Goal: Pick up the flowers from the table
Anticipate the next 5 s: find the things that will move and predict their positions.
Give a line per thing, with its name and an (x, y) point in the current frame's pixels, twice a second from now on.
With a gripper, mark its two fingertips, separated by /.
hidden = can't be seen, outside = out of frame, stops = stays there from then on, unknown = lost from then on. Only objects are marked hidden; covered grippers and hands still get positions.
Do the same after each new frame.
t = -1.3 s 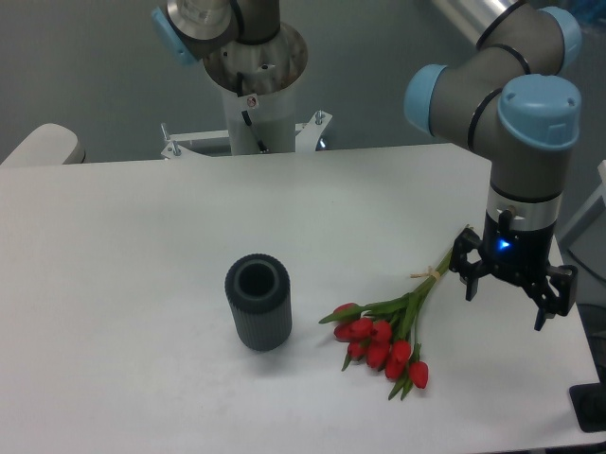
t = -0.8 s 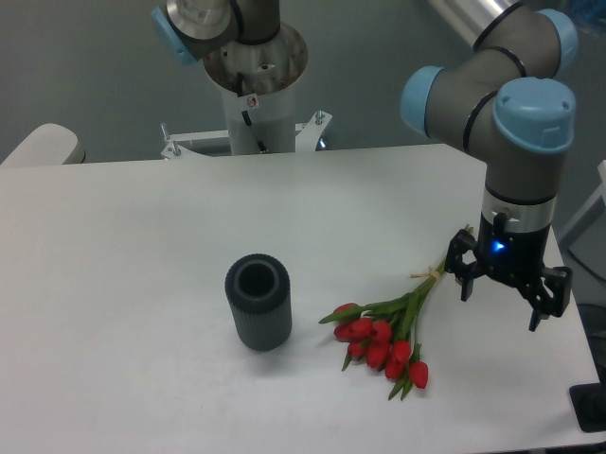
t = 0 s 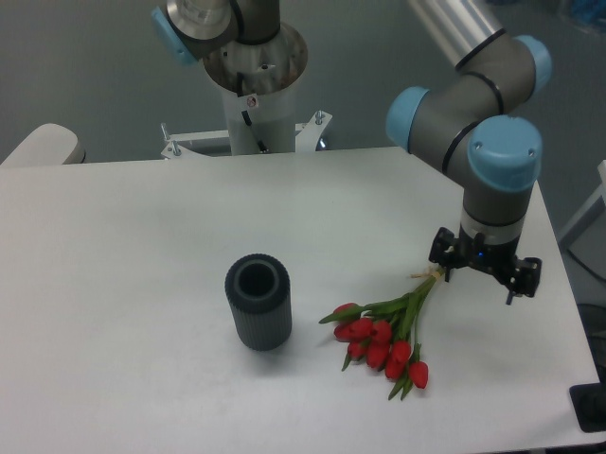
bouquet of red tulips: (392, 328) (392, 328) (392, 328) (392, 328) (392, 328) (392, 328) (392, 329) (402, 346) (401, 367) (398, 360) (400, 340)
gripper: (508, 297)/(453, 277) (472, 297)/(422, 278) (436, 303)/(393, 277) (437, 311)/(395, 286) (430, 313)/(389, 287) (414, 312)/(396, 301) (415, 312)/(404, 305) (430, 327)/(419, 320) (434, 356)/(420, 347) (411, 359)/(394, 350) (408, 346)/(390, 336)

